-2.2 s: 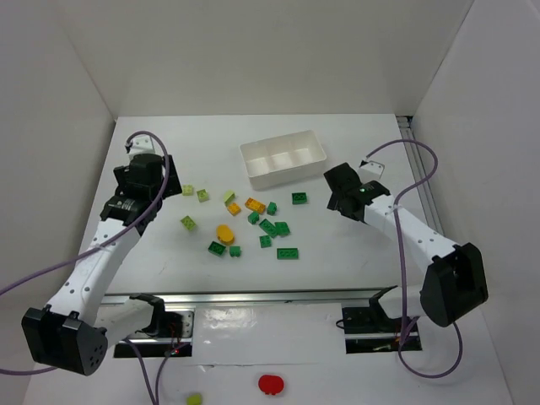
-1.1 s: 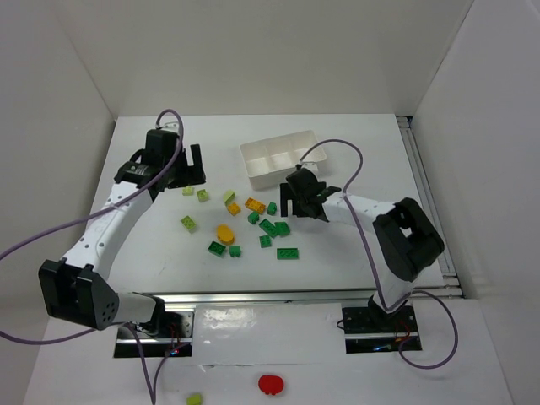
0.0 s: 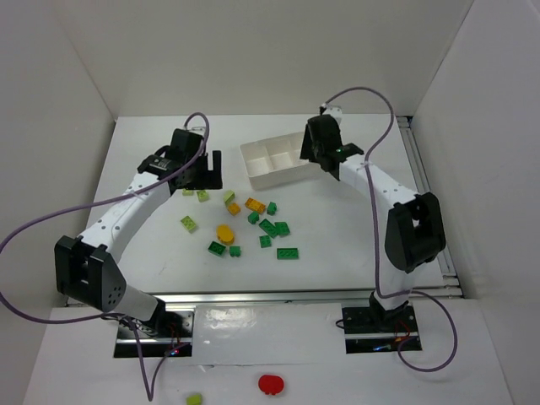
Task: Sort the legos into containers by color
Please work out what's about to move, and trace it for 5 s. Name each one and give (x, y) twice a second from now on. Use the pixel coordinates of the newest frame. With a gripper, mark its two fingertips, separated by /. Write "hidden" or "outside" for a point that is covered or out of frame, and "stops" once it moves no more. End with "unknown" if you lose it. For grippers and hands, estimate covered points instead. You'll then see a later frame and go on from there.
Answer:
robot's left gripper: (192, 184)/(219, 183) (195, 185)/(220, 185) (191, 187)/(217, 186) (194, 187)/(220, 185) (195, 187)/(220, 185) (195, 188)/(221, 186) (194, 197)/(219, 194) stops
robot's right gripper: (306, 152)/(320, 154) (300, 141)/(318, 143) (297, 165)/(322, 166) (279, 227)/(301, 223) (280, 229)/(288, 228) (293, 177)/(302, 177) (301, 146)/(317, 148) (287, 191)/(309, 188) (265, 215)/(285, 211) (264, 208)/(279, 206) (275, 200)/(285, 198)

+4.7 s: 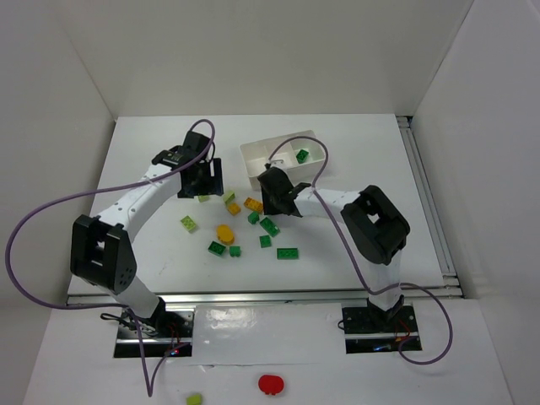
long dark green lego brick: (269, 227) (269, 227) (269, 227) (269, 227) (269, 227) hidden hidden (305, 152) hidden (305, 152) (305, 152)
robot's right gripper: (268, 208)/(277, 207) (287, 172)/(298, 172) (297, 141)/(313, 143) (285, 185)/(307, 184) (268, 230)/(288, 223) (272, 223)/(280, 220) (299, 155)/(309, 155) (298, 144)/(317, 146) (278, 200)/(299, 195) (259, 246)/(278, 236) (262, 239)/(271, 235)

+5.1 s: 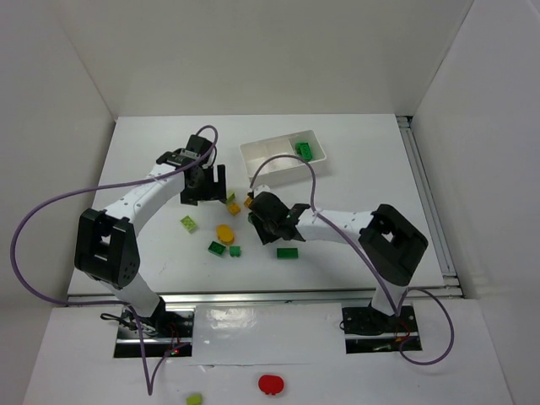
small dark green lego brick: (253, 218) (253, 218) (253, 218) (253, 218) hidden hidden hidden (305, 153) stops
robot's left gripper: (198, 203)/(223, 201) (188, 196)/(211, 190) (161, 189)/(184, 178) (164, 191)/(186, 180) (166, 192)/(188, 180) (167, 192)/(188, 180) (168, 193)/(190, 181) (170, 195)/(192, 183) (174, 195)/(195, 184) (177, 198)/(198, 188) (177, 197)/(199, 187)
robot's right gripper: (263, 235)/(272, 231) (292, 150)/(302, 150) (296, 147)/(316, 148) (266, 215)/(287, 207) (245, 229)/(262, 220) (245, 219)/(254, 215) (283, 168)/(293, 166) (298, 143)/(318, 145) (273, 214)/(296, 206) (285, 263)/(307, 252) (290, 241)/(298, 237)

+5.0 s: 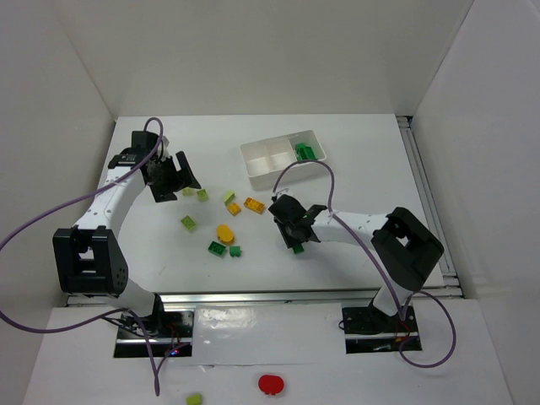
long dark green lego brick: (295, 245) (295, 197) hidden (302, 153) stops
small dark green lego brick: (235, 251) (235, 251) (235, 251) (235, 251) hidden hidden hidden (308, 147) stops
robot's left gripper: (177, 197)/(199, 187) (178, 197)/(199, 187) (180, 195)/(202, 187) (171, 188)/(195, 180) (168, 189)/(192, 180) (168, 189)/(192, 179) (172, 190)/(195, 180) (181, 211)/(204, 203) (177, 211)/(200, 202) (162, 193)/(183, 179) (162, 194)/(184, 180)
robot's right gripper: (290, 241)/(297, 238) (291, 191)/(300, 189) (306, 138)/(314, 138) (291, 151)/(305, 149) (228, 264)/(243, 245) (232, 253)/(238, 246) (271, 190)/(281, 187) (304, 137)/(315, 138) (279, 161)/(293, 159) (215, 247)/(227, 235) (205, 251)/(216, 239)

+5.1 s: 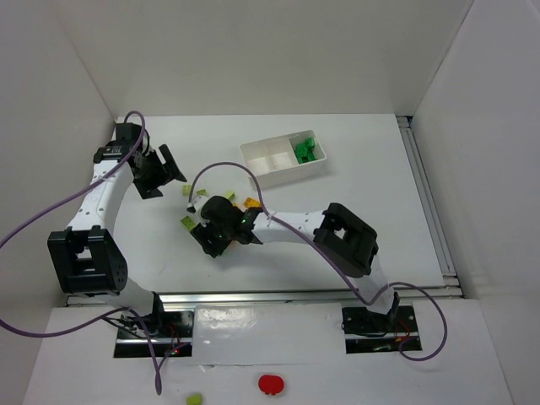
lime green lego brick: (188, 223) (188, 223) (188, 223) (188, 223) (188, 223) (190, 217) (207, 168) (261, 156) hidden hidden hidden
robot's left gripper: (162, 194)/(184, 180) (162, 193)/(184, 180) (162, 196)/(183, 183) (166, 223)/(187, 211) (167, 229)/(188, 217) (184, 229)/(196, 222) (209, 164)/(217, 161) (257, 159)/(268, 155) (234, 165)/(251, 161) (191, 195)/(213, 187) (198, 198)/(211, 193)
robot's right gripper: (205, 252)/(216, 239) (209, 253)/(215, 245) (261, 161)/(270, 158) (302, 142)/(312, 143) (299, 135)/(320, 138) (296, 132)/(318, 135) (314, 145)/(337, 148) (330, 158)/(354, 162) (328, 168)/(351, 171) (322, 169)/(346, 172) (322, 170)/(346, 172)

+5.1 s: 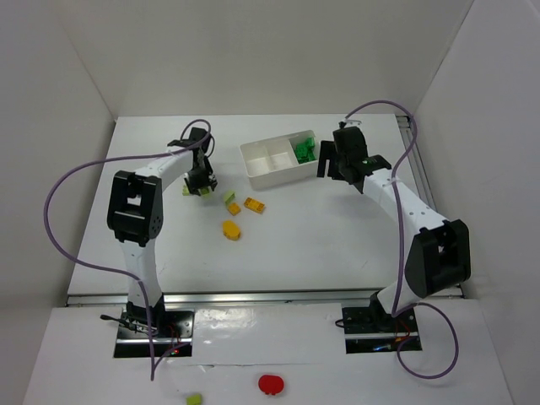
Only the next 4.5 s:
small lime green lego brick: (205, 192) (211, 188) (211, 187) (223, 170) (251, 165) (261, 170) stops
small lime green lego brick: (187, 190) (187, 190) (187, 190) (187, 190) (187, 190) (187, 190) (187, 190) (211, 169) (242, 159) (254, 165)
robot's left gripper: (200, 194)/(212, 190) (211, 175)/(230, 171) (203, 187)/(222, 181) (211, 183)/(218, 181) (244, 145)/(259, 143) (214, 159)/(237, 155) (173, 192)/(194, 186) (190, 187)/(198, 185) (247, 142)/(256, 141) (236, 159)/(258, 156)

